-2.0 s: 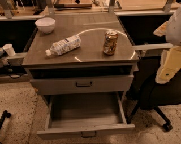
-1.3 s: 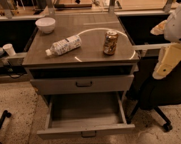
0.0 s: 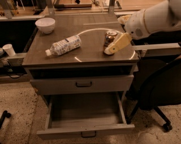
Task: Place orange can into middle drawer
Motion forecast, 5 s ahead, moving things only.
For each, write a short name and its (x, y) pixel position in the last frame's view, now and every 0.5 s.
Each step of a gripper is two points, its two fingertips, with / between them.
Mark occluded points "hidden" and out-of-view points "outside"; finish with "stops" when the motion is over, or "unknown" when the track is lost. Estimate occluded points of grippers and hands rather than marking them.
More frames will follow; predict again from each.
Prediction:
orange can: (110, 42) (110, 42) (110, 42) (110, 42) (110, 42) (110, 42) (111, 42) (113, 42) (110, 42) (106, 42) (105, 46)
robot gripper: (106, 52)/(119, 20) (102, 51)/(116, 21) (100, 48)/(116, 21) (98, 45)/(116, 20) (99, 43)/(119, 21) (101, 42)/(119, 23) (105, 39)/(114, 29) (106, 39)/(114, 31) (104, 41)/(110, 30) (101, 44)/(105, 30) (100, 48)/(104, 33)

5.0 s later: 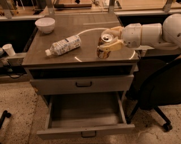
orange can: (105, 46) (110, 56) (114, 66) (115, 73) (111, 78) (108, 89) (107, 93) (108, 96) (110, 102) (110, 105) (109, 108)
robot gripper: (100, 48)/(104, 33) (105, 58)/(108, 43) (109, 68)/(111, 52) (110, 75)/(111, 60) (107, 79)/(108, 66) (103, 91)/(106, 78) (102, 95)/(106, 82) (103, 98)/(106, 86) (105, 104)/(109, 93) (105, 107)/(108, 96) (105, 111)/(108, 100)

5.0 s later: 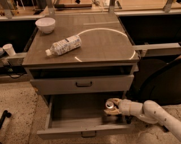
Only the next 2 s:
robot gripper: (105, 111)/(108, 100) (103, 113)/(106, 103) (103, 112)/(107, 102) (104, 112)/(109, 99) (104, 120)/(113, 95)

